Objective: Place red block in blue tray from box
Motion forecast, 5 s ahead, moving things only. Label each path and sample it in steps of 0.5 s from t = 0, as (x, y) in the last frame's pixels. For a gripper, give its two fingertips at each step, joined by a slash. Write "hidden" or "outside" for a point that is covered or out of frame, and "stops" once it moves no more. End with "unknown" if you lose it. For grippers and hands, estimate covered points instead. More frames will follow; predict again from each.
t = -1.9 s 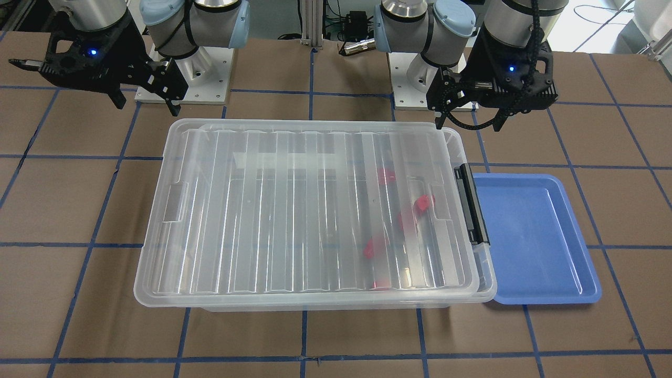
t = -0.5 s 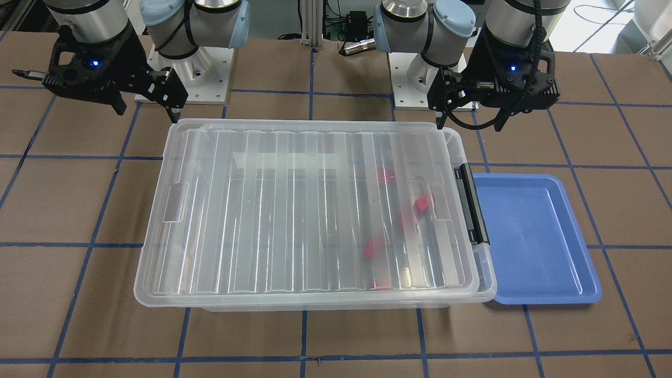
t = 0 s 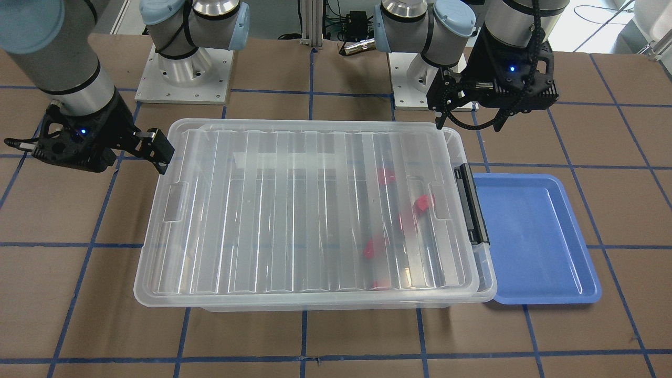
clear plastic box lid: (309, 211) (309, 211) (306, 211) (302, 211) (299, 211) (282, 211) (264, 211) (246, 211) (235, 211) (229, 211) (228, 211)
robot's left gripper: (492, 129)/(440, 127) (492, 129)/(440, 127) (491, 129)/(439, 127) (491, 129)/(439, 127) (491, 128)/(439, 126) (492, 127)/(440, 125) (494, 131)/(443, 129) (480, 141)/(432, 139) (465, 185)/(420, 187) (446, 192)/(406, 198) (435, 197)/(399, 205)
robot's right gripper: (163, 169)/(116, 161) (164, 188)/(119, 182) (168, 198)/(125, 191) (165, 201)/(121, 195) (156, 202)/(111, 197) (140, 201)/(94, 199) (115, 201)/(69, 200) (95, 202)/(48, 201) (85, 203)/(37, 203) (79, 200)/(29, 200) (67, 162)/(15, 158)

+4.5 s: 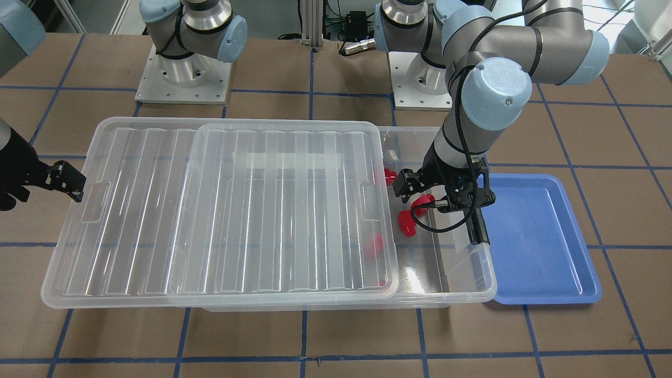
red block: (407, 222) (407, 222) (407, 222) (407, 222) (407, 222) (407, 222) (408, 224) (410, 226) (413, 225) (416, 225) (436, 211)
robot's left gripper: (445, 192)/(405, 199) (435, 197)/(398, 205) (427, 199)/(393, 208) (425, 201)/(391, 209) (422, 208)/(390, 216) (420, 214)/(391, 221) (421, 220)/(392, 225) (421, 221)/(391, 227) (414, 224)/(398, 227) (417, 225)/(405, 228) (430, 211)/(416, 214)
robot's right gripper: (78, 199)/(29, 198) (66, 158)/(14, 153) (62, 108)/(6, 103) (66, 105)/(11, 100) (73, 105)/(19, 99) (81, 107)/(28, 102) (80, 112)/(27, 107) (78, 120)/(25, 114) stops

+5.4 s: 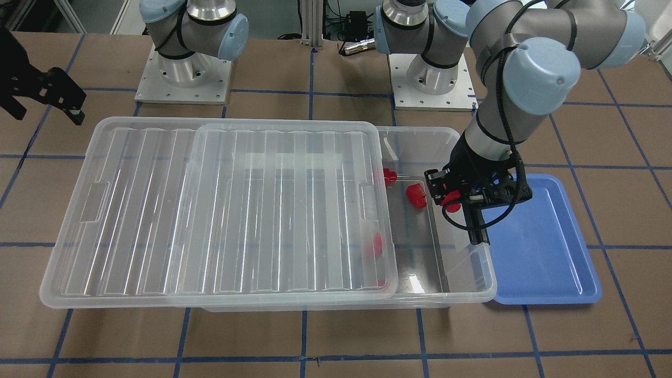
clear plastic box lid: (227, 211) (227, 211) (227, 211) (227, 211) (227, 211) (228, 211) (241, 211) (262, 211) (284, 211) (305, 211) (311, 211)
red block: (452, 201) (497, 219) (538, 235) (530, 237) (521, 238) (513, 239) stops
robot's left gripper: (453, 199)/(437, 201) (515, 212)/(500, 214) (536, 232)/(523, 233) (518, 243)/(505, 244) (518, 239)/(505, 241) (553, 231)/(521, 235) (545, 197)/(500, 198) (501, 167)/(451, 164) (473, 146)/(423, 142) (481, 146)/(431, 142) (485, 145)/(434, 142)
robot's right gripper: (79, 122)/(26, 117) (63, 136)/(10, 130) (30, 179)/outside (35, 205)/outside (53, 211)/(4, 206) (65, 213)/(17, 209) (79, 213)/(33, 209) (107, 217)/(63, 212) (131, 219)/(87, 211) (144, 219)/(101, 211) (155, 219)/(112, 211)

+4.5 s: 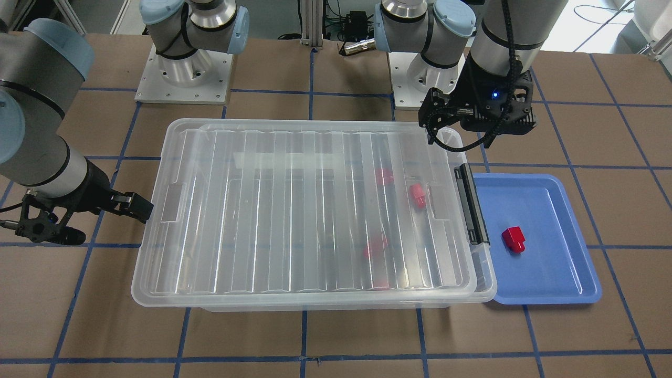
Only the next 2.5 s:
robot's right gripper: (145, 219)/(101, 211) (155, 219)/(113, 211) (152, 217)/(108, 209) (140, 165)/(91, 157) (173, 135)/(123, 128) (178, 123)/(128, 116)

